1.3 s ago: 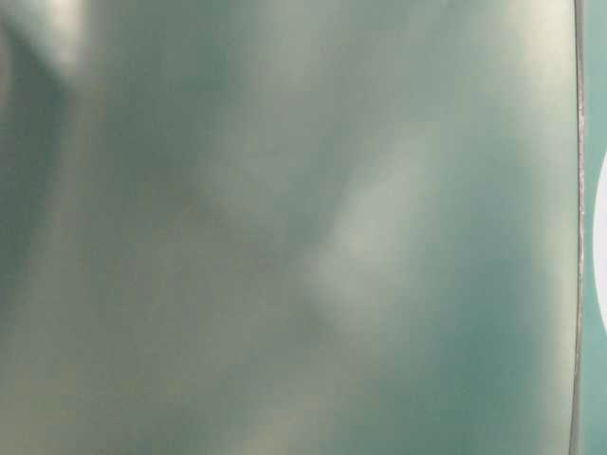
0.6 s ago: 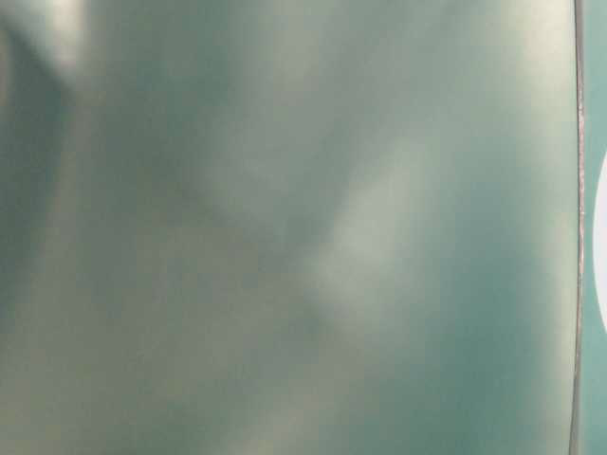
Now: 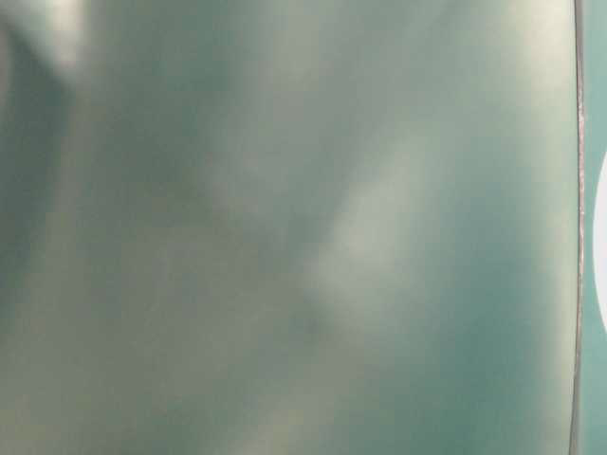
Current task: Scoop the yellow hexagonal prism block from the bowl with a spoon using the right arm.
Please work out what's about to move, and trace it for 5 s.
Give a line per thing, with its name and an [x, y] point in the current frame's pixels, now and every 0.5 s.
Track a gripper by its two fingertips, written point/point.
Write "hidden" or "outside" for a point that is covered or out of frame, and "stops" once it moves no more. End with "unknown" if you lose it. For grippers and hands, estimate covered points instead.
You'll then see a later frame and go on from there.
red plastic spoon: hidden hidden hidden hidden hidden hidden hidden [599, 2] [589, 34] [572, 87] [568, 130]
robot's right gripper: outside outside outside outside outside outside outside outside [538, 24]/[529, 45] [524, 81]/[519, 94] [552, 121]/[543, 133]

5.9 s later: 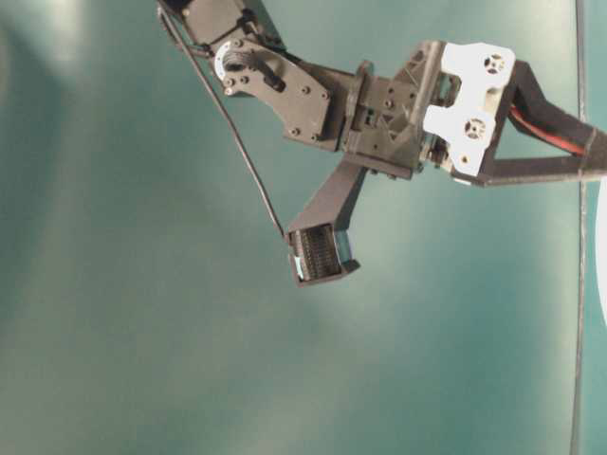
red plastic spoon: [590, 155] [587, 184] [579, 225] [575, 241] [566, 240] [557, 238] [557, 237] [567, 231] [576, 231] [531, 237] [449, 227]
yellow hexagonal prism block: hidden hidden hidden hidden hidden [603, 357] [603, 356] hidden hidden hidden [467, 315]
robot's right gripper: outside/[605, 170] outside/[598, 211] [589, 253]/[571, 251] [579, 256]/[562, 253] [560, 244]/[544, 241] [530, 232]/[516, 229] [532, 231]/[518, 228] [558, 230]/[541, 228] [576, 243]/[557, 238] [572, 234]/[553, 232] [411, 201]/[408, 201]

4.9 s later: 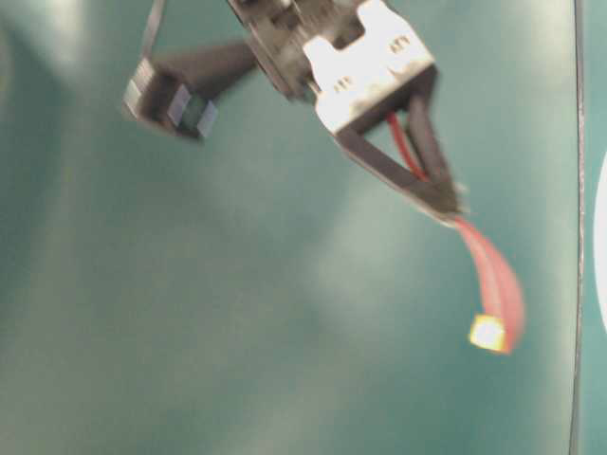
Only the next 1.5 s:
red plastic spoon: [469, 241] [372, 172] [367, 170] [363, 172]
yellow hexagonal prism block: [488, 333] [379, 245] [373, 243] [369, 245]
robot's right gripper: [443, 214]/[437, 214] [349, 130]/[353, 138] [342, 130]/[346, 138] [334, 132]/[339, 140]

